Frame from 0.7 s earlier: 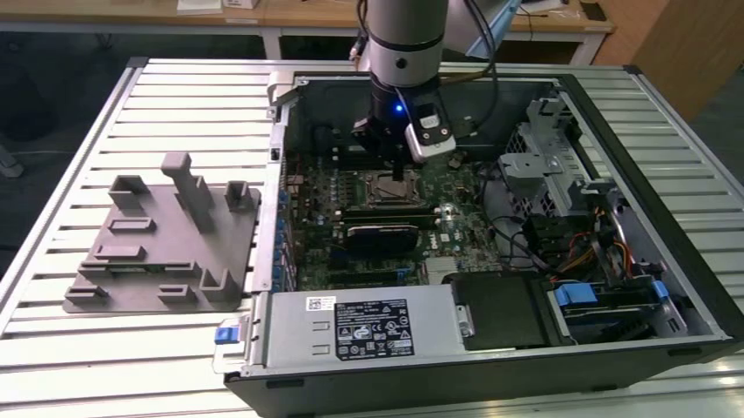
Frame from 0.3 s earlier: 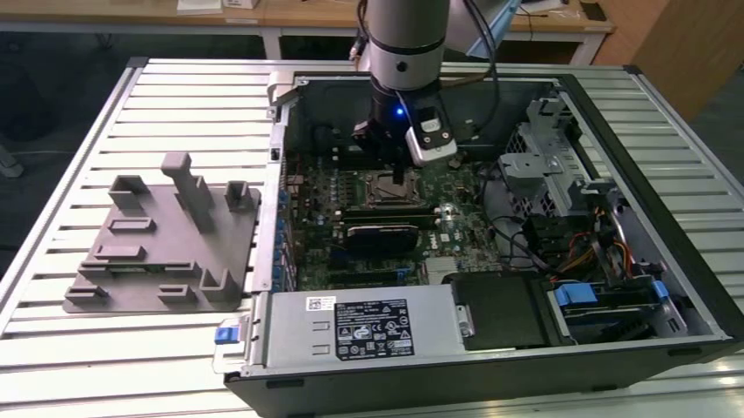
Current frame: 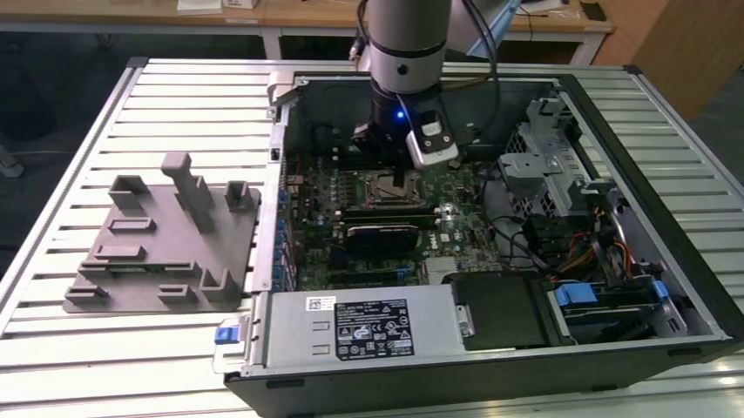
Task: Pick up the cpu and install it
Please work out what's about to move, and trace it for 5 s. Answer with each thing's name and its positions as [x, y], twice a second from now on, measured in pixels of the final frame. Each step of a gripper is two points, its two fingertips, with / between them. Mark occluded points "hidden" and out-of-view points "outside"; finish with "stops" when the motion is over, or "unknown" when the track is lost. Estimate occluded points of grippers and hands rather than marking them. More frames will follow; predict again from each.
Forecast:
gripper: [398, 187]/[398, 187] [399, 191]/[398, 191] [397, 193]/[397, 193] [393, 195]/[392, 195] [391, 196]/[391, 196] [391, 196]/[391, 196] [391, 199]/[391, 199] [390, 201]/[390, 201] [388, 201]/[387, 201] [386, 203]/[385, 203] [383, 206]/[382, 206]

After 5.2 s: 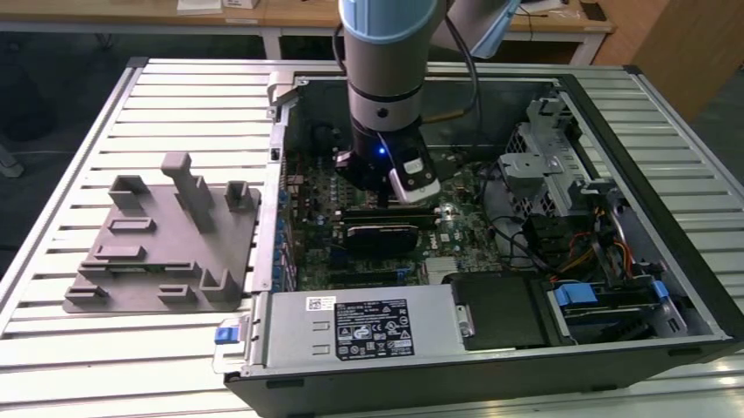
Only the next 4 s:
gripper: [383, 207]/[382, 207] [382, 209]/[381, 209] [379, 208]/[378, 208] [377, 208]/[376, 208] [375, 207]/[375, 207] [373, 209]/[373, 209] [371, 207]/[371, 207] stops

